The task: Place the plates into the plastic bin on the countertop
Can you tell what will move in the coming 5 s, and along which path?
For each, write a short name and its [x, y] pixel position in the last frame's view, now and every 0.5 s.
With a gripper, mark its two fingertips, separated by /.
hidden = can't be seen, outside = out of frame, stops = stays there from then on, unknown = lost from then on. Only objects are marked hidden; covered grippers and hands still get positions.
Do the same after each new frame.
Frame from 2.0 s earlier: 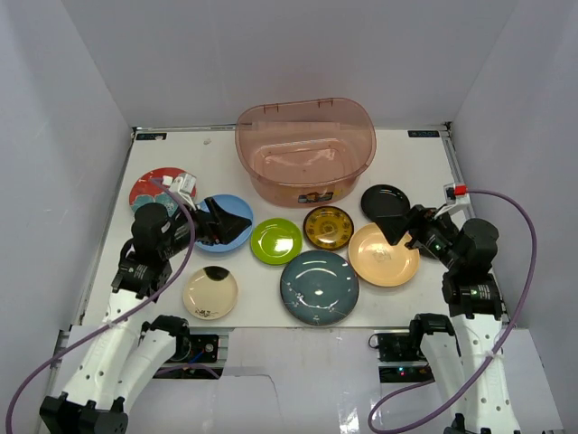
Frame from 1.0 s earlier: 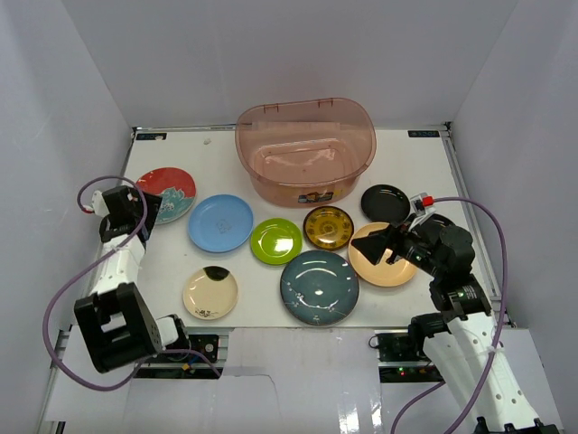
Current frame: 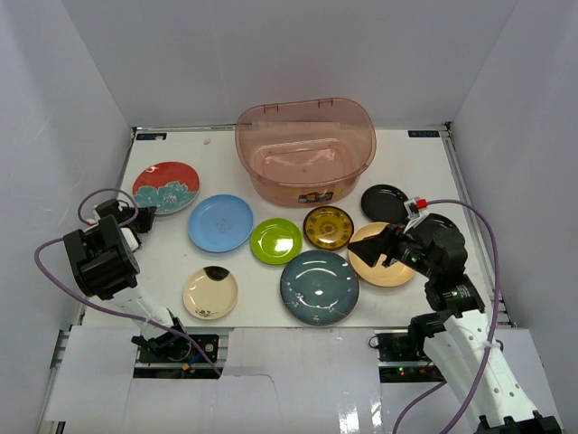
red and teal flower plate: [166, 188] [163, 162] [221, 141] [261, 166] [264, 178] [302, 148] [300, 162] [303, 174] stops
dark teal plate: [319, 288] [319, 288] [319, 288] [319, 288] [319, 288] [319, 288] [319, 288] [319, 288] [323, 289] [311, 291] [313, 274]
robot's left gripper: [153, 210]/[153, 209] [154, 197]/[154, 197] [195, 162]/[195, 162] [231, 180]/[231, 179] [233, 201]/[237, 195] [251, 248]/[261, 244] [266, 284]/[283, 283] [279, 289]/[295, 290] [291, 282]/[291, 282] [277, 287]/[277, 287] [281, 269]/[281, 269]
robot's right gripper: [348, 244]/[362, 239] [337, 234]/[351, 227] [306, 181]/[324, 176] [291, 166]/[302, 166] [291, 162]/[292, 162] [330, 132]/[331, 132] [320, 148]/[321, 148] [310, 148]/[334, 151] [312, 160]/[335, 159] [335, 253]/[353, 248] [337, 273]/[340, 273]

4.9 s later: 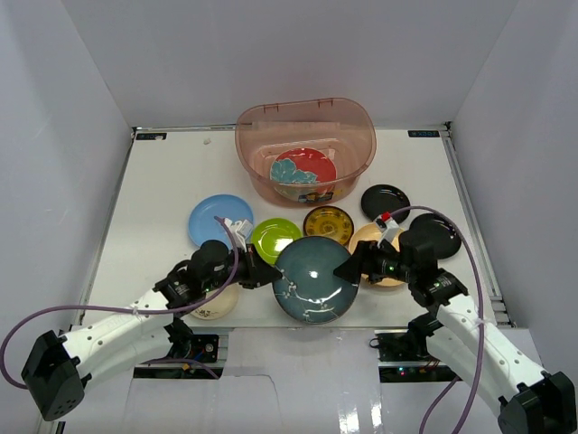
dark teal plate: [315, 279] [306, 260] [305, 214] [304, 168] [308, 163] [309, 165] [306, 169] stops
light blue plate: [220, 223] [220, 223] [220, 223] [220, 223] [220, 223] [220, 223] [220, 223] [220, 223] [220, 223] [219, 219] [209, 192]
robot's left gripper: [281, 274]/[281, 274] [259, 235]/[279, 240] [202, 223]/[232, 226] [211, 225]/[242, 230] [212, 226]/[243, 230] [204, 224]/[235, 225] [200, 224]/[232, 222] [210, 229]/[233, 222] [175, 240]/[195, 219] [184, 238]/[198, 222] [184, 224]/[184, 224]
robot's right gripper: [334, 271]/[351, 268] [333, 258]/[334, 258] [319, 145]/[320, 145] [324, 147]/[325, 147] [316, 153]/[329, 159] [315, 156]/[339, 157] [313, 165]/[336, 162] [331, 160]/[337, 159] [346, 257]/[369, 254] [351, 277]/[371, 274] [357, 270]/[358, 269]

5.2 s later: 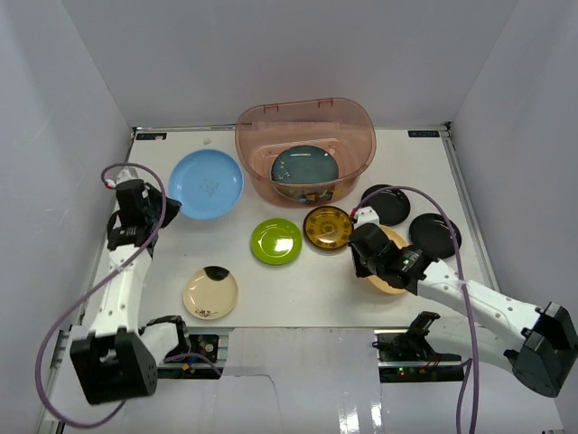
light blue plate: [206, 184] [277, 117] [299, 146] [306, 169] [306, 169] hidden hidden hidden hidden hidden hidden
pale orange plate: [385, 259] [389, 234] [383, 163] [341, 125] [303, 147] [306, 168] stops
lime green plate: [275, 241] [275, 241] [275, 241] [275, 241] [275, 241] [275, 241] [275, 241] [275, 236] [274, 206] [298, 143] [297, 162]
robot's left gripper: [179, 203]/[179, 203] [240, 129]/[240, 129] [268, 148]/[270, 147] [241, 140]/[269, 133] [215, 248]/[239, 237] [232, 253]/[251, 243] [247, 246]/[260, 239] [252, 237]/[252, 237] [246, 207]/[246, 207] [271, 141]/[271, 141] [276, 153]/[282, 152]
robot's right gripper: [357, 262]/[357, 262] [358, 237]/[358, 237] [348, 175]/[348, 175] [306, 137]/[306, 137] [275, 166]/[279, 163] [318, 158]/[331, 153] [407, 233]/[432, 242] [406, 244]/[424, 248] [405, 239]/[405, 239] [437, 238]/[453, 261] [445, 247]/[447, 265]

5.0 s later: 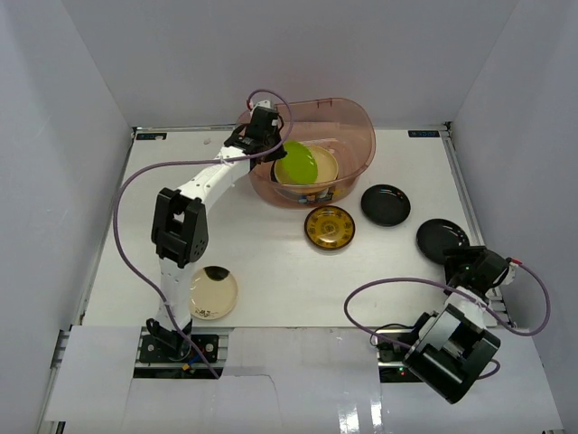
black plate: [443, 241] [448, 220] [367, 175] [307, 152] [301, 166] [301, 166] hidden hidden [301, 166] stops
yellow patterned plate: [328, 228] [328, 228] [328, 228] [328, 228] [328, 228] [325, 229] [302, 180] [299, 162] [295, 143] [308, 149] [299, 166]
cream plate with dark patch: [210, 292] [210, 292] [210, 292] [210, 292] [210, 292] [210, 292] [210, 292] [211, 293] [223, 291] [299, 222] [334, 154]
robot's left gripper: [276, 153]/[282, 152] [272, 146]/[291, 141] [253, 226]/[268, 221] [274, 247]/[289, 240] [300, 235]/[312, 228] [303, 240]/[303, 240] [270, 183]/[270, 183] [270, 170]/[270, 170] [269, 146]/[269, 146] [286, 147]/[286, 147] [269, 159]/[290, 153]
robot's right gripper: [445, 247]/[447, 265] [455, 243]/[455, 243] [400, 153]/[400, 153] [330, 154]/[332, 155] [331, 158]/[349, 163] [349, 233]/[365, 234] [327, 269]/[339, 270] [230, 285]/[245, 283] [243, 290]/[243, 290] [330, 222]/[330, 222] [361, 160]/[361, 160]

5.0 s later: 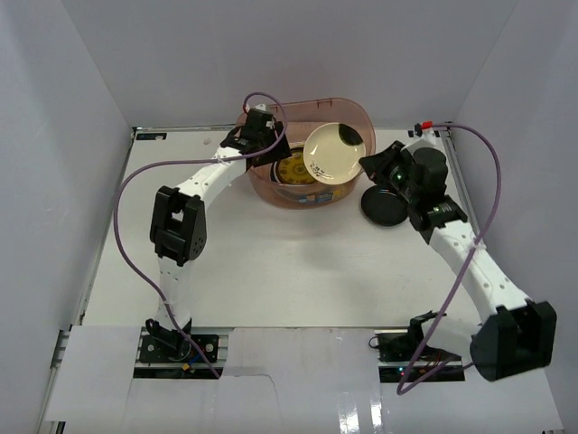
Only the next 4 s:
cream plate with dark patch: [334, 154] [313, 163] [299, 172] stops
black plate: [386, 205] [386, 205] [386, 205] [386, 205] [385, 200] [346, 157] [312, 147] [304, 159] [298, 165]
robot's left gripper: [269, 159]/[290, 153] [237, 159]/[263, 153] [215, 228]/[241, 227] [211, 231]/[237, 234] [212, 232]/[238, 235] [216, 234]/[242, 240] [215, 233]/[241, 238] [211, 232]/[238, 235] [207, 219]/[234, 223]
robot's right gripper: [361, 160]/[361, 160] [335, 155]/[337, 156] [356, 157]/[364, 159] [405, 230]/[418, 245] [399, 213]/[400, 214] [414, 130]/[414, 130] [333, 149]/[334, 149] [318, 146]/[341, 150] [379, 210]/[405, 203]

